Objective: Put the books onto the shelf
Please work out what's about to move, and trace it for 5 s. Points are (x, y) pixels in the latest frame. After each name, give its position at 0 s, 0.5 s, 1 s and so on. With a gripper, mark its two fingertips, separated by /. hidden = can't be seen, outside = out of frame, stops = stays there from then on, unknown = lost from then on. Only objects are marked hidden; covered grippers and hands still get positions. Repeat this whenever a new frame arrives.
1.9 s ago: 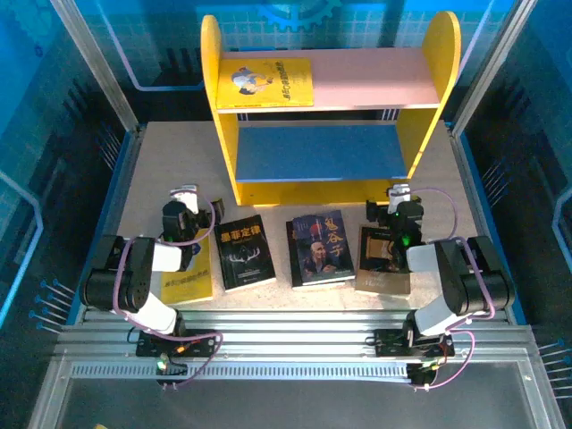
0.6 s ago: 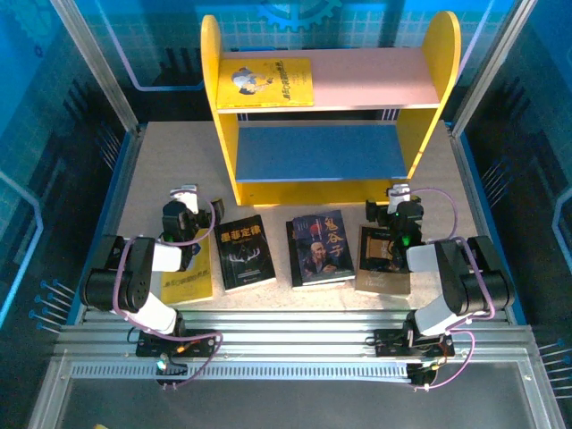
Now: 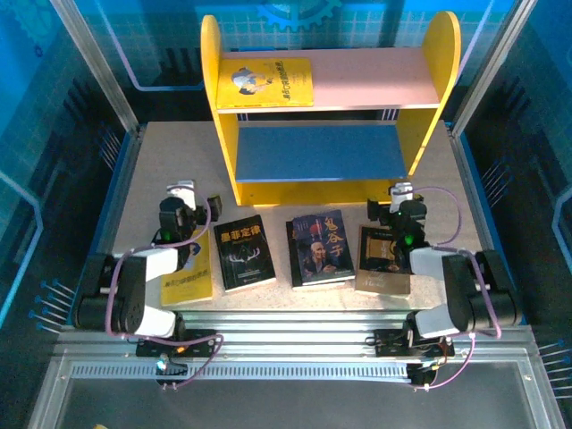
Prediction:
dark purple book with portrait: (323, 247) (323, 247) (323, 247) (323, 247) (323, 247) (323, 247) (321, 245) (319, 244) (317, 245) (313, 243) (310, 243)
brown and black book: (383, 261) (383, 261) (383, 261) (383, 261) (383, 261) (383, 261) (379, 257) (374, 253) stops
robot's left gripper: (183, 196)/(214, 195) (168, 157)/(202, 153) (175, 173)/(211, 168) (211, 210)/(241, 204) (246, 228)/(275, 220) (270, 245)/(299, 239) (286, 253)/(314, 248) (290, 256)/(318, 250) stops
robot's right gripper: (376, 197)/(407, 195) (383, 168)/(421, 168) (355, 186)/(390, 181) (352, 212)/(381, 211) (349, 232)/(372, 233) (345, 241)/(364, 243) (344, 243)/(358, 246) (339, 240)/(346, 242) (339, 241)/(344, 242) (334, 243)/(337, 243) (333, 240)/(335, 240)

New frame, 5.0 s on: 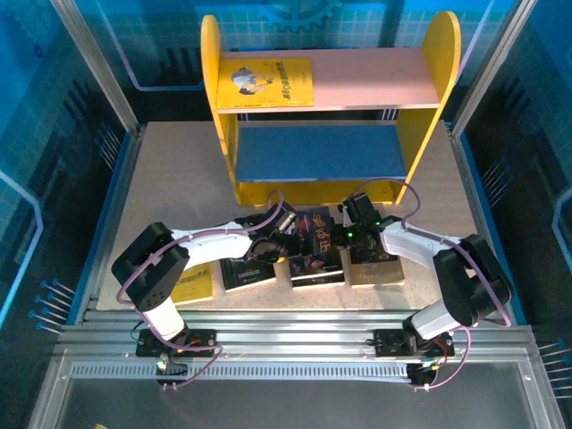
robot's left gripper: (289, 256)/(316, 251) (289, 254)/(312, 249) (291, 250)/(307, 247) (291, 250)/(307, 247) (288, 252)/(309, 248) (287, 252)/(309, 248) (280, 253)/(304, 249) (281, 249)/(300, 246) (279, 252)/(289, 251) (283, 250)/(289, 249) (289, 241)/(292, 241)
robot's right gripper: (333, 240)/(335, 240) (332, 240)/(335, 240) (332, 240)/(335, 240) (331, 240)/(336, 240) (328, 243)/(335, 243) (324, 248)/(334, 247) (319, 247)/(327, 246) (316, 247)/(325, 246) (315, 248)/(326, 247) (312, 249)/(328, 247) (320, 248)/(335, 247)

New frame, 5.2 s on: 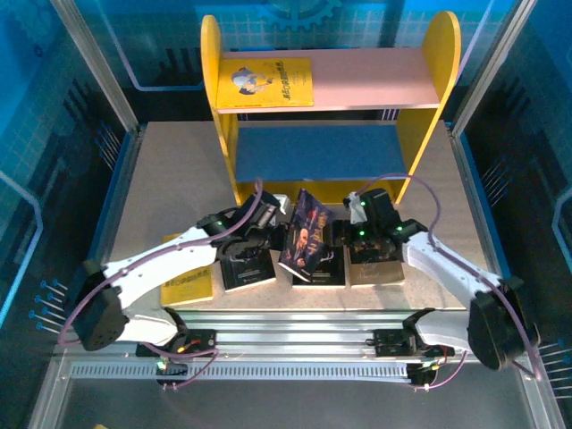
dark purple book with portrait: (307, 235) (317, 191) (325, 129) (327, 99) (327, 77) (327, 55) (320, 58) (312, 60) (324, 84) (324, 135) (313, 166)
robot's left gripper: (289, 236)/(292, 236) (294, 203)/(296, 204) (294, 144)/(297, 145) (312, 95)/(315, 96) (312, 80)/(315, 81) (302, 83)/(305, 83) (296, 82)/(299, 82) (288, 81)/(300, 81) (230, 78)/(257, 73) (228, 116)/(254, 122) (256, 151)/(275, 163)
robot's right gripper: (323, 235)/(339, 235) (338, 206)/(353, 205) (341, 186)/(353, 184) (336, 156)/(343, 155) (330, 124)/(333, 122) (335, 112)/(336, 107) (336, 105)/(335, 104) (337, 104)/(337, 103) (357, 124)/(358, 123) (357, 174)/(359, 173) (346, 195)/(347, 193)

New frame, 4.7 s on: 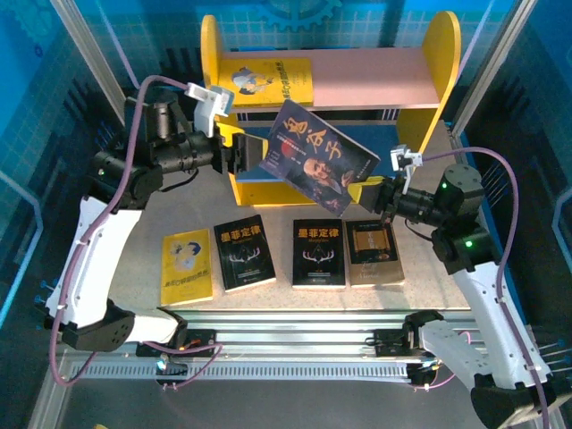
dark purple book with portrait: (318, 158) (309, 171) (306, 173) (302, 176) (301, 161) (299, 146) (295, 128) (292, 90) (285, 61) (276, 61) (269, 63)
robot's left gripper: (244, 134)/(266, 144) (260, 157)/(276, 169) (266, 169)/(271, 175) (268, 174)/(270, 176) (267, 157)/(269, 159) (267, 149)/(269, 151) (261, 134)/(268, 142) (214, 126)/(236, 130) (200, 116)/(225, 113) (204, 112)/(229, 107) (206, 108)/(232, 103)
robot's right gripper: (351, 186)/(353, 184) (345, 196)/(345, 194) (343, 195)/(343, 193) (346, 187)/(350, 183) (346, 179)/(353, 175) (335, 174)/(340, 171) (335, 157)/(336, 156) (335, 117)/(336, 116) (323, 81)/(325, 80) (309, 89)/(311, 89) (303, 85)/(305, 85)

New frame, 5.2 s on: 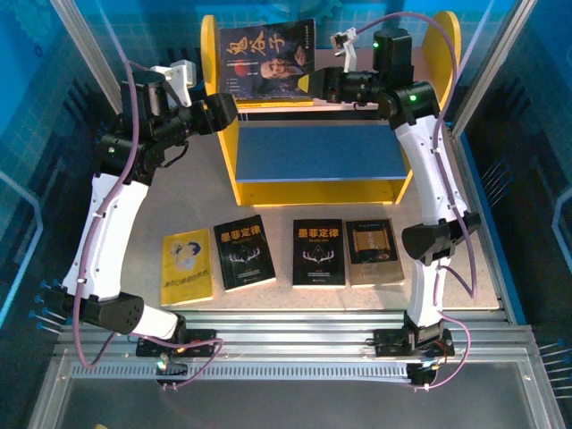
dark purple book with portrait: (267, 63) (265, 63) (266, 65) (265, 67) (265, 74) (265, 78) stops
robot's left gripper: (206, 107)/(232, 102) (205, 107)/(232, 102) (205, 105)/(231, 100) (205, 105)/(232, 100) (205, 105)/(232, 100) (204, 103)/(231, 98) (203, 104)/(231, 97) (219, 110)/(248, 104) (228, 113)/(257, 107) stops
robot's right gripper: (301, 85)/(303, 85) (299, 85)/(301, 85) (301, 86)/(302, 87) (298, 87)/(300, 88) (297, 85)/(302, 86) (300, 85)/(310, 86) (302, 86)/(317, 86) (304, 91)/(318, 90) (303, 90)/(315, 89) stops

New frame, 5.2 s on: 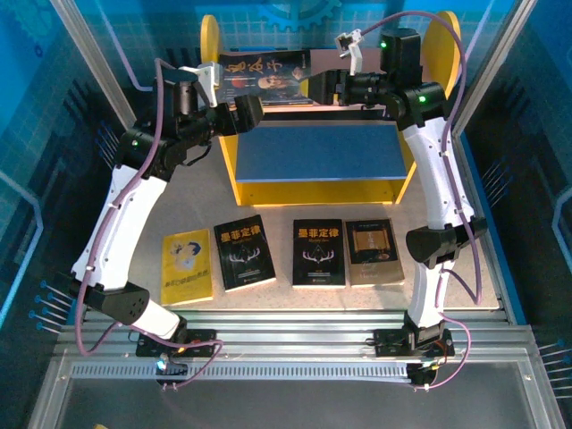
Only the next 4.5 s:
robot's left gripper: (227, 111)/(257, 106) (227, 111)/(258, 106) (226, 110)/(257, 105) (225, 107)/(256, 102) (223, 104)/(254, 100) (222, 103)/(253, 99) (212, 97)/(244, 91) (198, 96)/(232, 90) (190, 108)/(224, 103) (178, 143)/(213, 138)
robot's right gripper: (301, 88)/(313, 87) (300, 89)/(312, 88) (300, 87)/(312, 87) (299, 86)/(311, 86) (299, 85)/(311, 85) (299, 85)/(311, 85) (299, 85)/(311, 85) (299, 85)/(311, 85) (303, 83)/(316, 83) (318, 95)/(333, 92)

